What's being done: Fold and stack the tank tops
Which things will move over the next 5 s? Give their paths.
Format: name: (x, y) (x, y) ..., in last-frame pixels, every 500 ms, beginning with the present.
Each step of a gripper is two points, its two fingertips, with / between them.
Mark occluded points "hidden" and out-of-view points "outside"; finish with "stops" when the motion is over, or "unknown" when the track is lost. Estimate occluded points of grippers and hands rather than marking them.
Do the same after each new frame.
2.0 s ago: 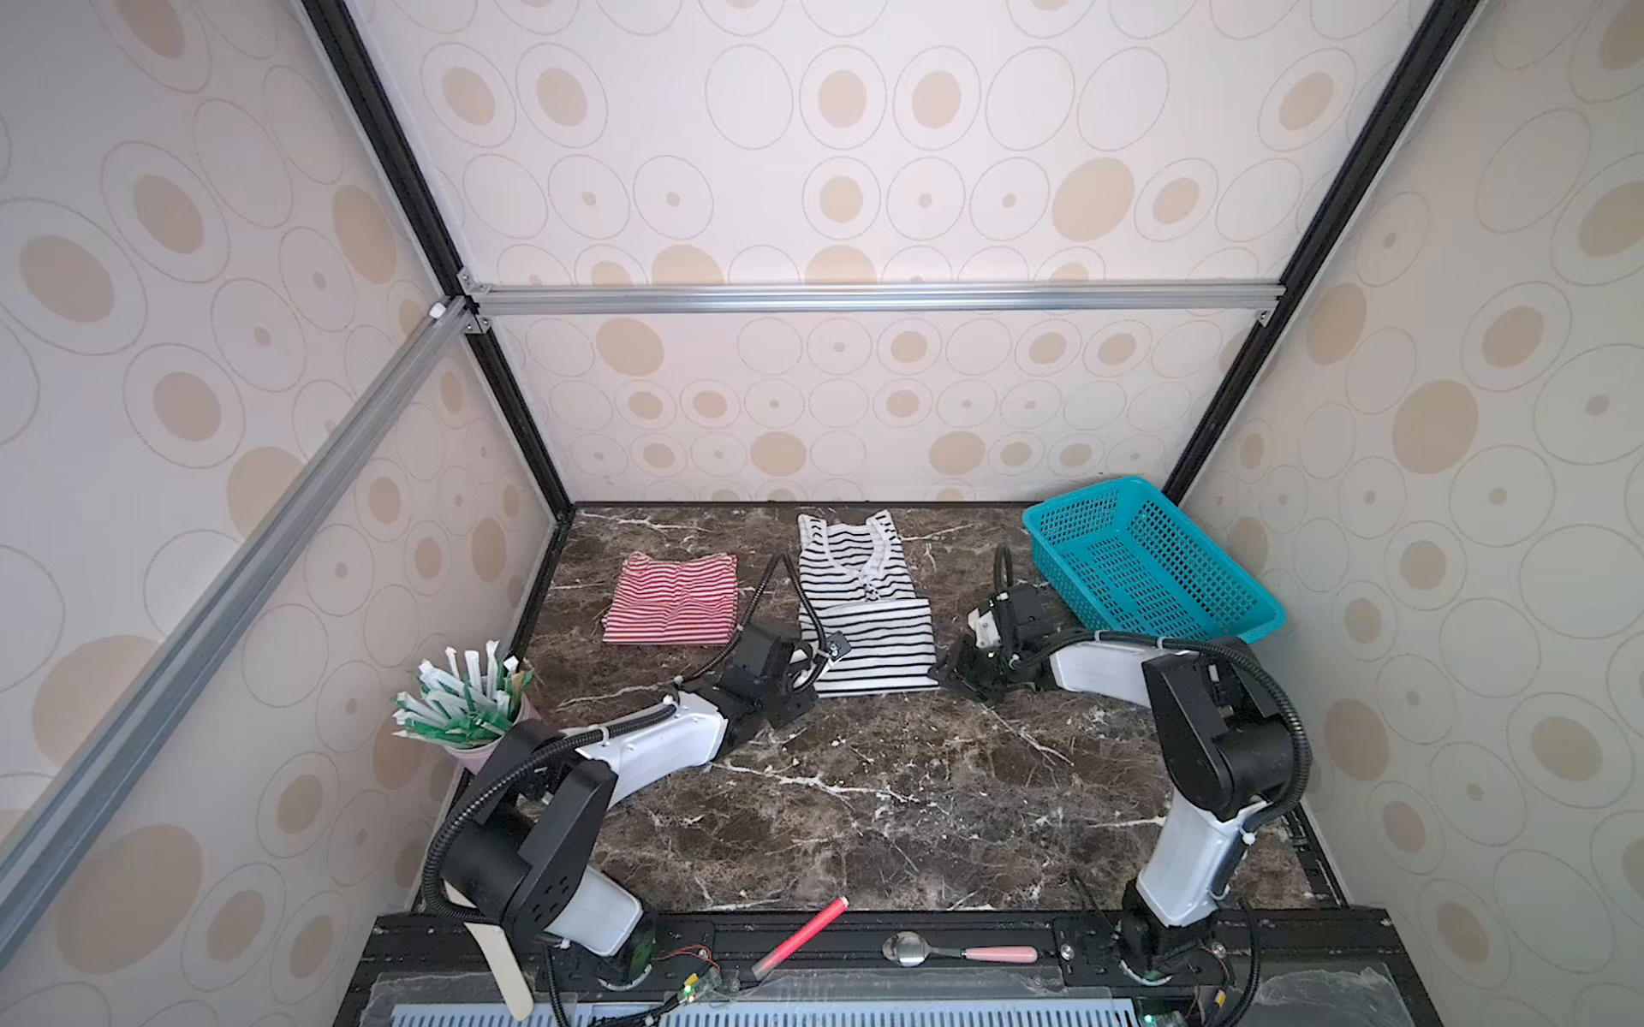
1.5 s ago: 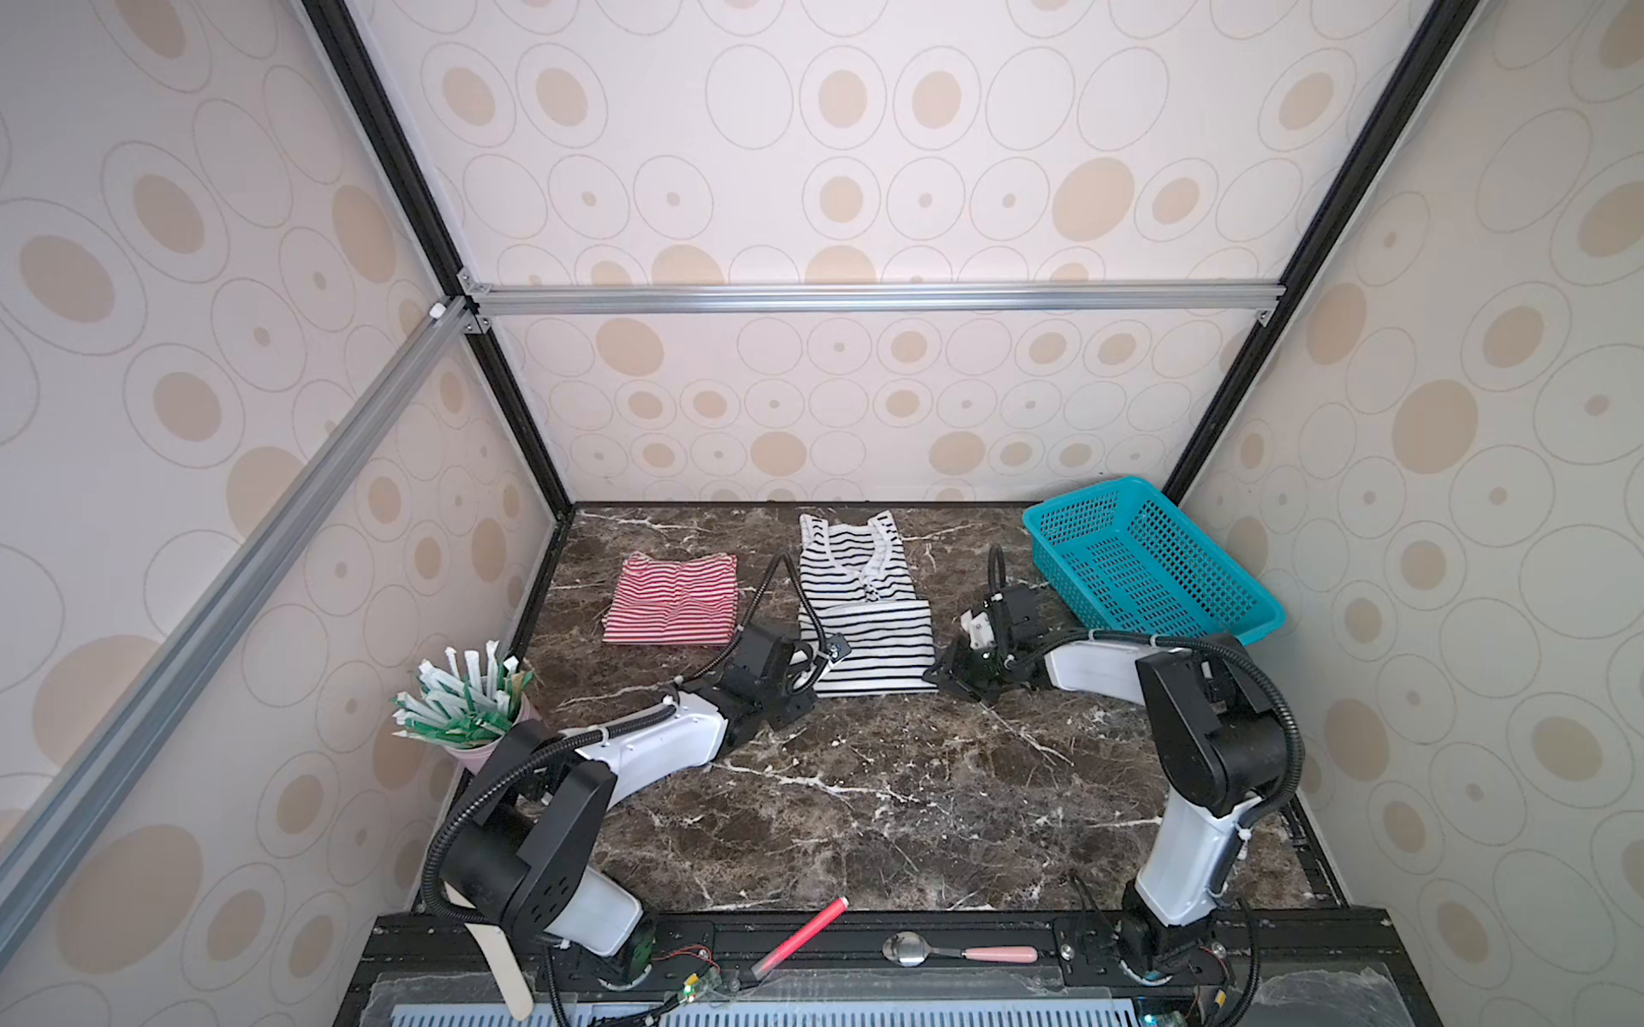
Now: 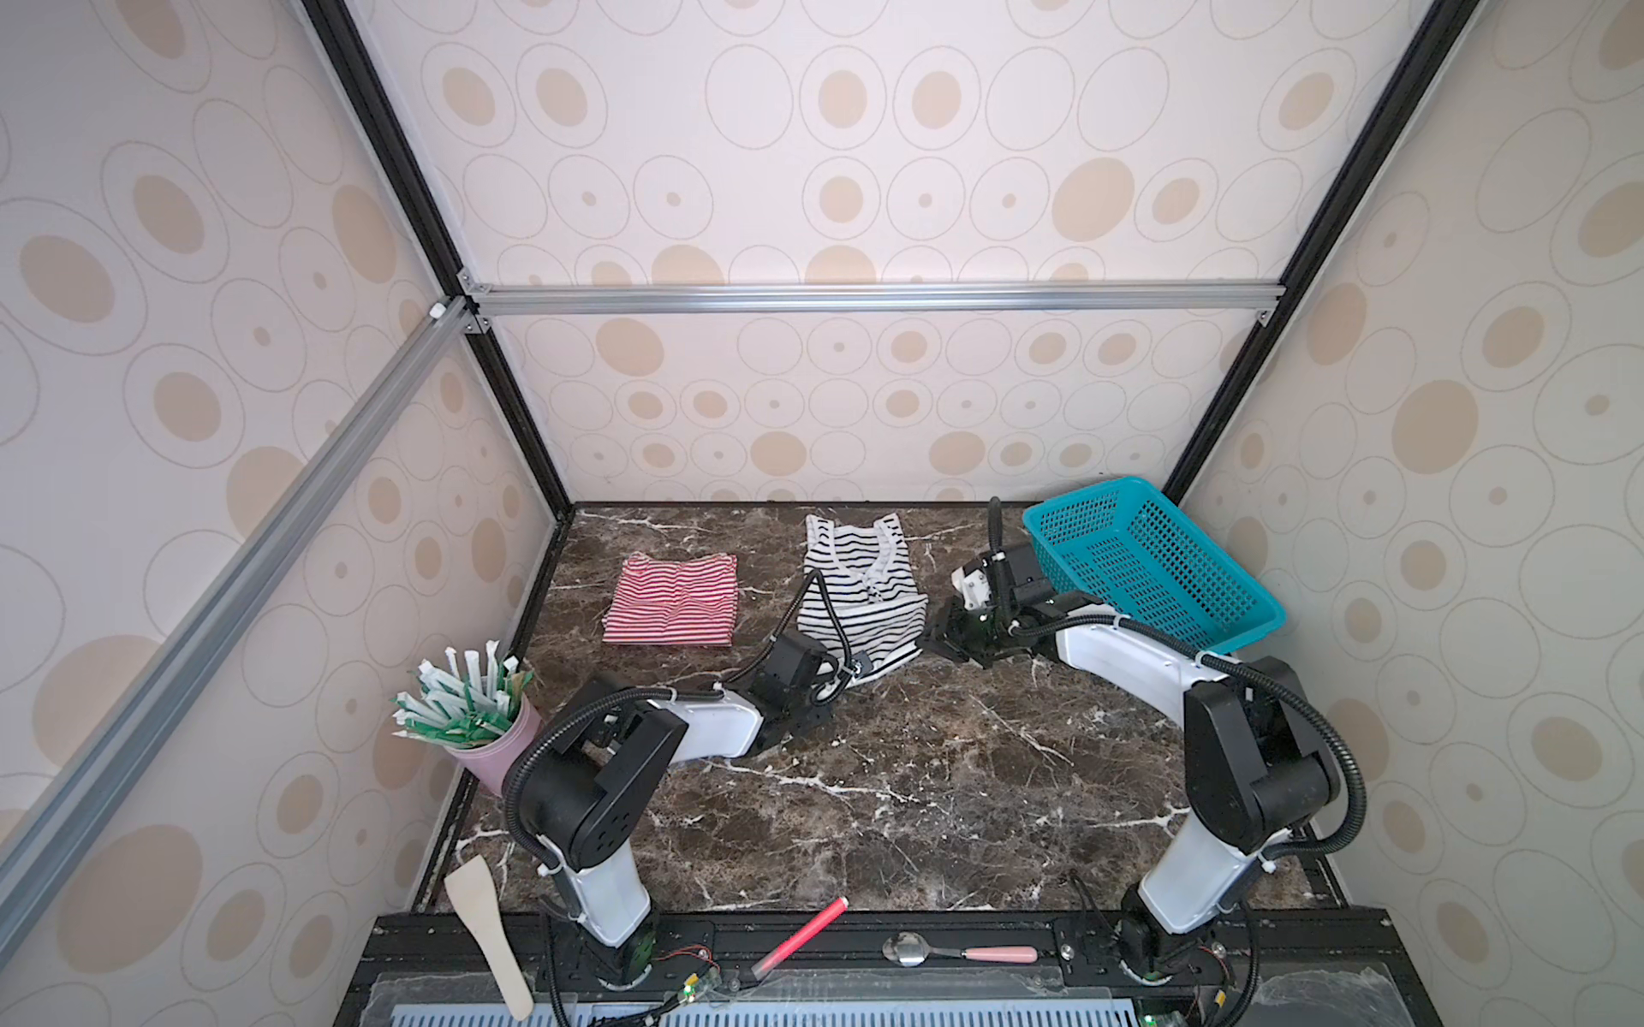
black-and-white striped tank top: (860, 603) (868, 624) (879, 688) (899, 711) (886, 686) (883, 678) (881, 678) (883, 680) (886, 686) (886, 688) (872, 682)
left gripper: (848, 691)/(843, 686) (845, 709)/(840, 703) (860, 793)/(855, 788) (840, 693)/(835, 688) (844, 635)/(839, 630) (840, 630)/(833, 621) (829, 654)/(819, 642) (823, 670)/(814, 657) (812, 657)/(801, 644) (818, 674)/(819, 657) (832, 680)/(836, 664)
right gripper: (920, 647)/(920, 639) (938, 683)/(938, 675) (968, 724)/(968, 716) (958, 657)/(958, 650) (960, 623)/(962, 613) (948, 636)/(949, 619) (930, 665)/(931, 651) (928, 685)/(931, 673) (930, 696)/(932, 686) (941, 704)/(943, 694) (926, 700)/(929, 690)

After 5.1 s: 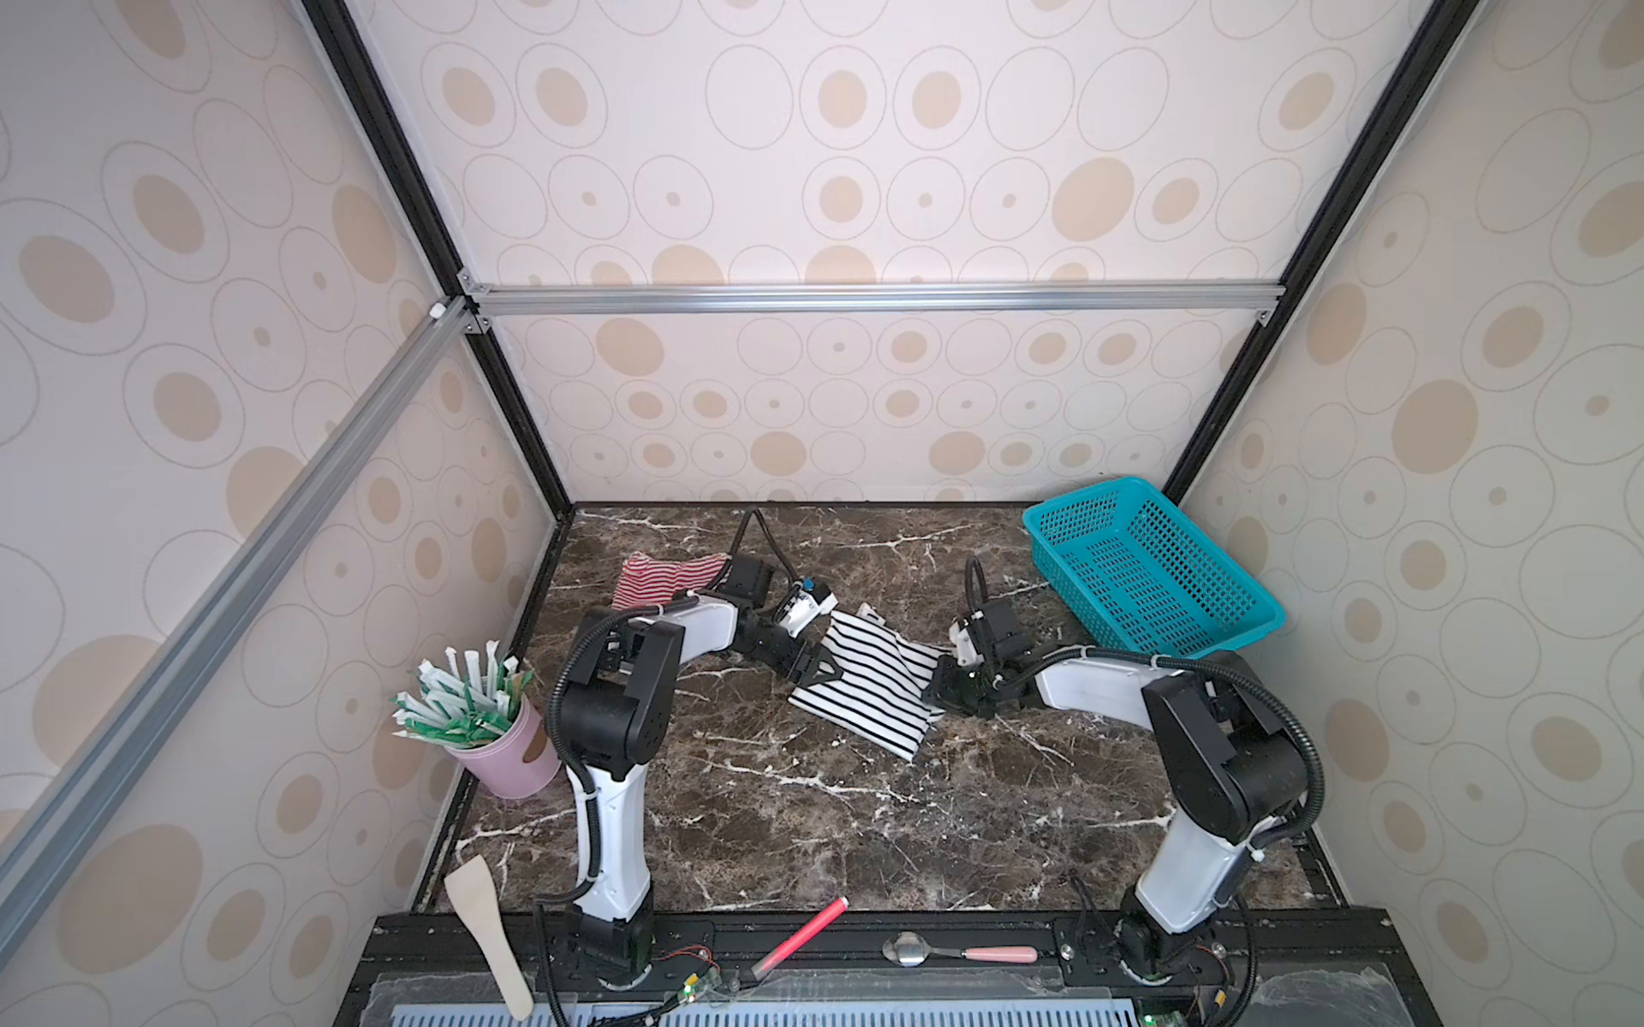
black-and-white striped tank top: (868, 680) (855, 677) (839, 664) (771, 612) (716, 574) (696, 568) (672, 573) (665, 587) stops
left gripper: (835, 680)/(840, 665) (831, 676)/(836, 665) (813, 658)/(816, 653) (749, 599)/(752, 594) (711, 559)/(713, 554) (687, 555)/(690, 550) (649, 564)/(652, 557) (632, 597)/(636, 579) (616, 613)/(621, 587) stops
right gripper: (922, 698)/(925, 688) (903, 696)/(906, 684) (904, 698)/(909, 680) (921, 709)/(927, 688) (917, 709)/(925, 688) (917, 709)/(925, 688) (917, 709)/(924, 688) (915, 709)/(923, 688) (914, 709)/(922, 688) (917, 702)/(924, 681) (962, 667)/(967, 640)

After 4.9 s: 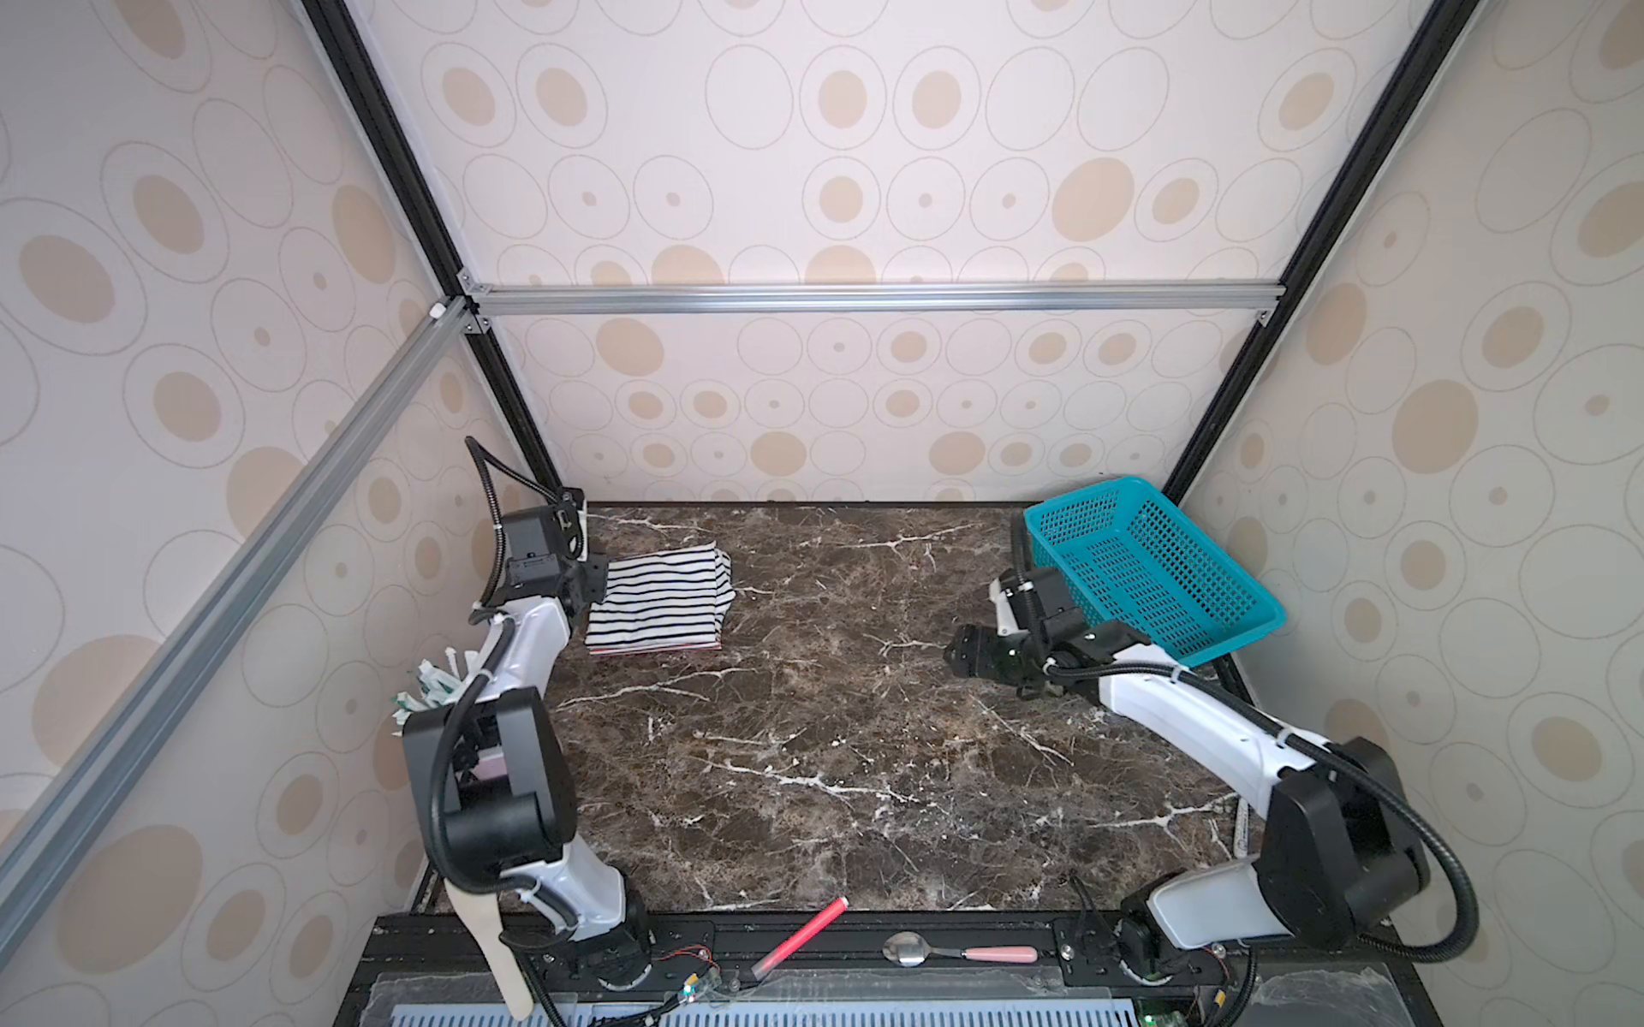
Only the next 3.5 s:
left gripper: (604, 593)/(609, 565) (683, 660)/(686, 627) (703, 701)/(705, 670) stops
right gripper: (945, 665)/(950, 639) (1027, 675)/(1032, 644) (1030, 702)/(1031, 666) (1033, 698)/(1033, 663) stops

